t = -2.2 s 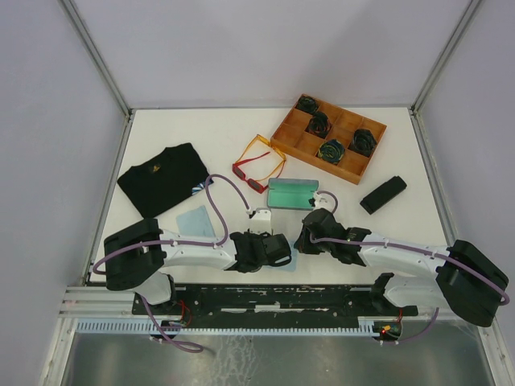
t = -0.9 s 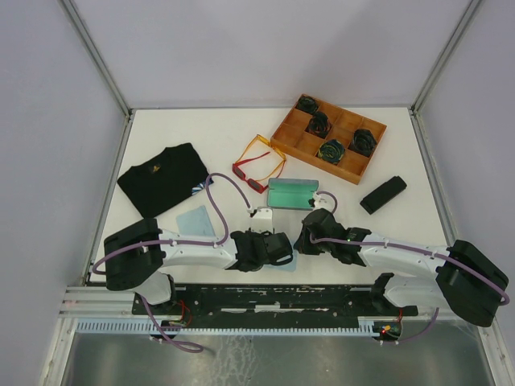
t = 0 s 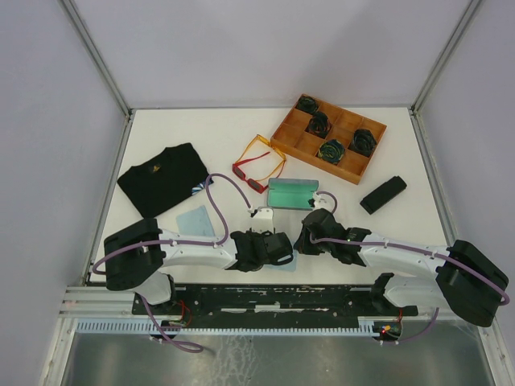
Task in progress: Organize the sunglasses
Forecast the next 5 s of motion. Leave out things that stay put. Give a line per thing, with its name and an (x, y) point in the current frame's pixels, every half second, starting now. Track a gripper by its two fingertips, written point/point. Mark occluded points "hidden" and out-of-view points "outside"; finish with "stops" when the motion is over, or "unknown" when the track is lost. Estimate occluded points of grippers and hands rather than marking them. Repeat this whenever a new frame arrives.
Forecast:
robot's left gripper: (265, 250)/(271, 250) (264, 251)/(270, 251) (264, 253)/(270, 253) (265, 253)/(269, 253) (267, 253)/(267, 253) (269, 247)/(269, 247) (260, 239)/(260, 239) (259, 237)/(259, 237) (260, 246)/(262, 246) (258, 252)/(264, 251) (257, 255)/(264, 254)

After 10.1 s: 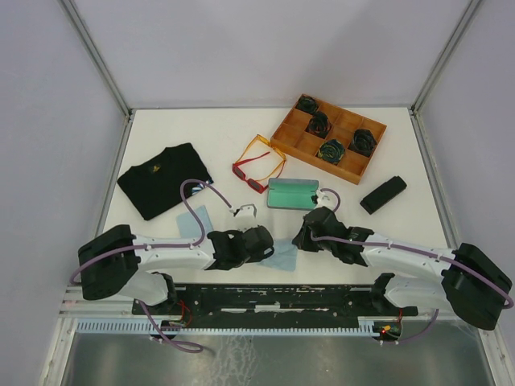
robot's left gripper: (262, 250)/(262, 250) (263, 248)/(263, 248) (259, 249)/(259, 249) (258, 252)/(258, 252) (256, 254)/(256, 254) (257, 256)/(257, 256) (257, 258)/(257, 258) (256, 258)/(256, 258) (250, 258)/(257, 257) (244, 245)/(254, 246) (249, 242)/(257, 244)
robot's right gripper: (294, 241)/(294, 241) (293, 242)/(293, 242) (293, 247)/(293, 247) (295, 254)/(295, 254) (294, 260)/(294, 260) (296, 262)/(296, 262) (296, 264)/(296, 264) (295, 265)/(295, 265) (297, 261)/(304, 262) (298, 252)/(310, 250) (293, 252)/(303, 249)

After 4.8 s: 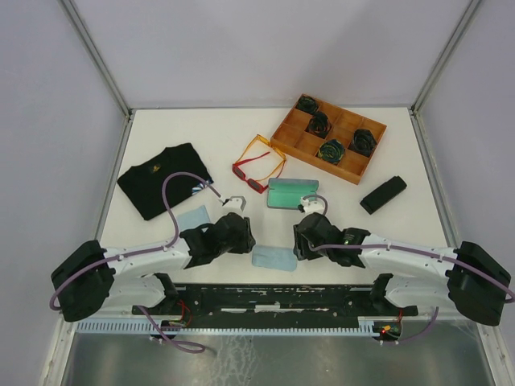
light blue cleaning cloth: (275, 258) (275, 258) (275, 258) (275, 258) (275, 258) (275, 258) (275, 258) (277, 256) (280, 252) (286, 230) (292, 211)
robot's left gripper: (246, 240)/(254, 241) (251, 243)/(260, 245) (252, 246)/(261, 249) (257, 248)/(260, 248) (258, 248)/(258, 248) (258, 248)/(258, 248) (258, 248)/(258, 248) (258, 248)/(258, 248) (261, 246)/(261, 246) (272, 218)/(272, 218) (275, 201)/(275, 201)
robot's right gripper: (295, 251)/(305, 248) (293, 251)/(303, 249) (293, 251)/(303, 248) (293, 251)/(302, 248) (292, 252)/(303, 249) (291, 252)/(300, 250) (290, 252)/(298, 251) (293, 251)/(294, 251) (296, 245)/(296, 245) (302, 224)/(302, 224) (309, 203)/(309, 203)

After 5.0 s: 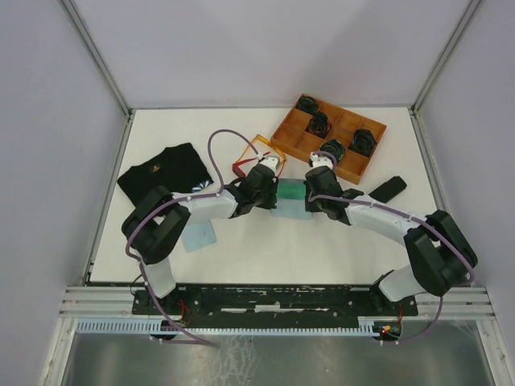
light blue cleaning cloth: (292, 209) (292, 202) stops
robot's left gripper: (275, 200)/(275, 200) (277, 190)/(277, 190) (276, 191)/(276, 191) (276, 191)/(276, 191) (275, 191)/(275, 191) (272, 191)/(276, 192) (266, 188)/(274, 190) (254, 189)/(263, 191) (227, 202)/(237, 202) (224, 184)/(236, 183) (237, 141)/(248, 144)
robot's right gripper: (309, 202)/(309, 202) (309, 195)/(309, 195) (309, 191)/(309, 191) (308, 189)/(308, 189) (309, 190)/(309, 190) (307, 190)/(311, 190) (308, 188)/(320, 188) (318, 194)/(332, 195) (325, 209)/(338, 212) (328, 217)/(342, 220) (326, 229)/(339, 230)

